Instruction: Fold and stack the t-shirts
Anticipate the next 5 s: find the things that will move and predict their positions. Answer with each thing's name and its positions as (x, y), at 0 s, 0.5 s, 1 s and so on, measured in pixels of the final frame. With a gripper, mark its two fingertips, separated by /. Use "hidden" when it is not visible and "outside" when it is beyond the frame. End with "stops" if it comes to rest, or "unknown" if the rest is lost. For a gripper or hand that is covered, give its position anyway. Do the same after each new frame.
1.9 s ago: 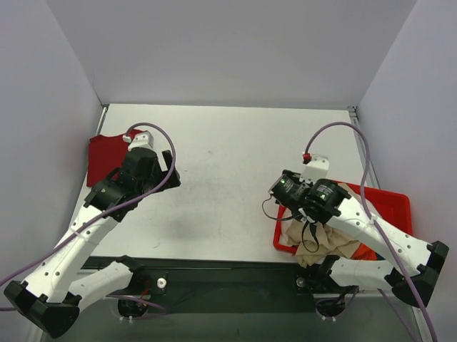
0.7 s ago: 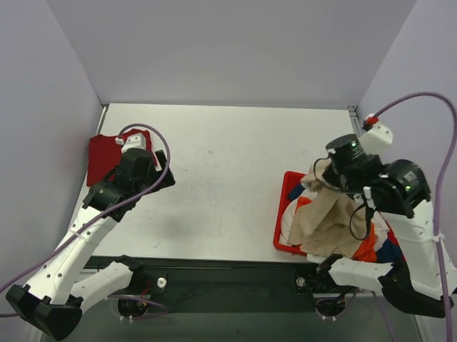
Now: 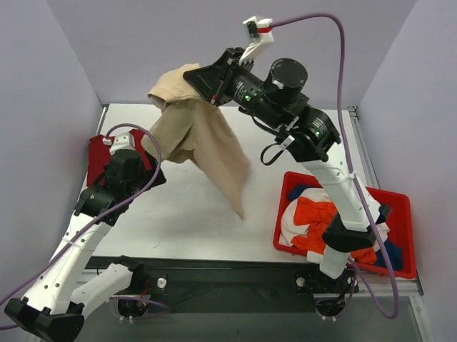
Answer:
tan t-shirt: (198, 133) (208, 151) (219, 170) (220, 171) (221, 170) (231, 169) (231, 169) (230, 170) stops
robot's left gripper: (136, 179)/(161, 171) (136, 184)/(161, 177) (140, 201)/(162, 194) (149, 193)/(169, 186) (151, 185)/(170, 178) (159, 184)/(173, 179) (178, 180)/(184, 178) (179, 178)/(179, 178) (164, 186)/(169, 185) (166, 201)/(172, 199) (164, 192)/(173, 190)
robot's right gripper: (186, 71)/(189, 70) (261, 114)/(286, 120) (241, 158)/(263, 160) (233, 183)/(254, 183) (255, 181)/(257, 181) (275, 168)/(277, 168) (274, 170)/(277, 170) (274, 170)/(276, 170) (271, 171)/(273, 172) (272, 179)/(274, 180) (272, 180)/(274, 180)

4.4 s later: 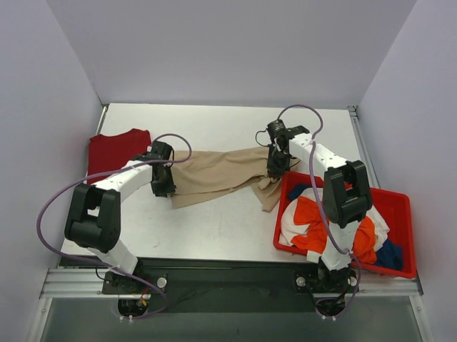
tan t-shirt: (229, 174) (229, 173) (228, 173) (228, 173) (227, 173) (226, 173) (226, 173) (214, 179) (209, 181) stops
robot's left gripper: (167, 196)/(172, 195) (164, 196)/(173, 193) (165, 186)/(167, 185) (162, 184)/(165, 184) (154, 200)/(164, 198) (155, 196)/(162, 194) (157, 189)/(159, 189) (141, 174)/(141, 174) (130, 175)/(130, 175) (131, 180)/(131, 180) (131, 182)/(131, 182)
robot's right gripper: (271, 177)/(273, 177) (272, 180)/(274, 180) (272, 180)/(274, 180) (273, 179)/(276, 180) (274, 180)/(277, 180) (275, 182)/(278, 183) (276, 183)/(278, 183) (264, 183)/(266, 183) (258, 204)/(271, 203) (243, 203)/(258, 202) (250, 202)/(253, 202)

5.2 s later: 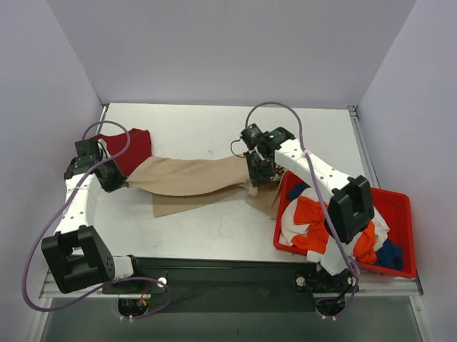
robot's right gripper: (254, 186)/(256, 186) (241, 199)/(255, 195) (238, 218)/(252, 214) (243, 216)/(245, 215) (253, 197)/(258, 196) (252, 219)/(264, 216) (247, 219)/(258, 217) (240, 213)/(251, 211) (241, 215)/(251, 213) (240, 221)/(250, 220) (246, 237)/(259, 235)

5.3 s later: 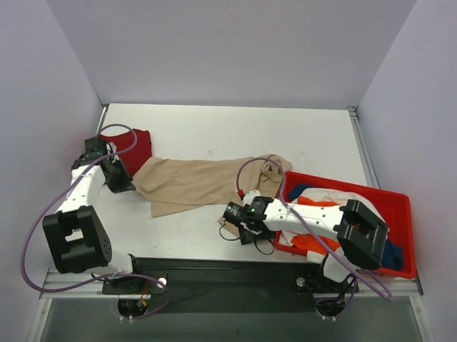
tan t-shirt: (212, 187) (213, 188) (213, 188) (213, 188) (213, 188) (214, 186) (215, 183) (212, 175) (195, 151) (190, 157) (189, 132)
robot's left gripper: (134, 187)/(134, 187) (134, 187)/(134, 187) (134, 187)/(134, 187) (134, 187)/(134, 187) (134, 187)/(134, 187) (137, 176)/(137, 176) (140, 158)/(140, 158) (127, 134)/(127, 134) (88, 82)/(88, 82) (65, 74)/(65, 74) (101, 72)/(101, 72)
robot's right gripper: (251, 240)/(267, 237) (248, 234)/(262, 233) (251, 237)/(260, 236) (250, 236)/(256, 235) (251, 234)/(253, 234) (261, 196)/(263, 196) (265, 158)/(267, 158) (277, 140)/(280, 140) (306, 86)/(310, 86) (311, 59)/(315, 59) (277, 62)/(280, 61)

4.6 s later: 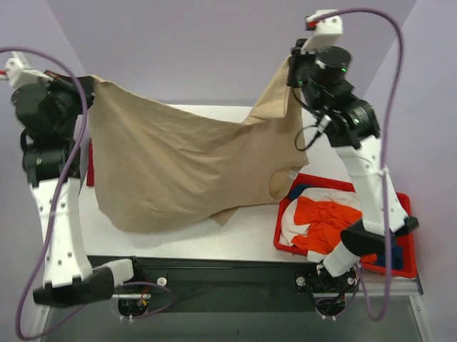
tan t-shirt: (189, 160) (189, 121) (151, 118) (175, 147) (212, 202) (214, 204) (214, 204) (215, 202) (216, 197) (216, 193) (216, 193)
robot's left gripper: (89, 77)/(89, 77) (90, 58)/(90, 58) outside (8, 64)/(8, 64) (115, 140)/(129, 126) (121, 158)/(137, 145) (146, 195)/(163, 185) (156, 203)/(171, 192) (153, 188)/(169, 178) (154, 179)/(171, 170) (154, 182)/(171, 173)
robot's right gripper: (292, 58)/(295, 57) (285, 52)/(288, 51) (325, 11)/(330, 10) outside (268, 123)/(293, 124) (250, 143)/(276, 145) (241, 180)/(265, 181) (240, 183)/(264, 185) (239, 170)/(263, 173) (237, 160)/(260, 163) (241, 162)/(265, 165)

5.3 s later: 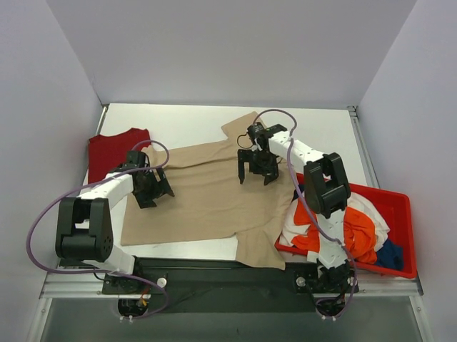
tan t-shirt: (216, 193) (214, 190) (210, 187) stops
robot's left gripper: (156, 204)/(173, 195) (152, 197)/(168, 187) (142, 187)/(159, 177) (102, 192)/(121, 177) (100, 225)/(110, 213) (105, 228)/(112, 219) (106, 222)/(108, 218) (111, 216)/(111, 216) (115, 214)/(115, 214) (108, 215)/(108, 215) (107, 213)/(107, 213)
robot's right gripper: (241, 182)/(266, 184) (235, 182)/(259, 185) (224, 176)/(247, 180) (218, 168)/(240, 172) (221, 163)/(244, 168) (226, 160)/(248, 166) (228, 168)/(250, 174) (233, 185)/(256, 188) (241, 222)/(265, 220) (243, 244)/(265, 236) (246, 255)/(266, 248)

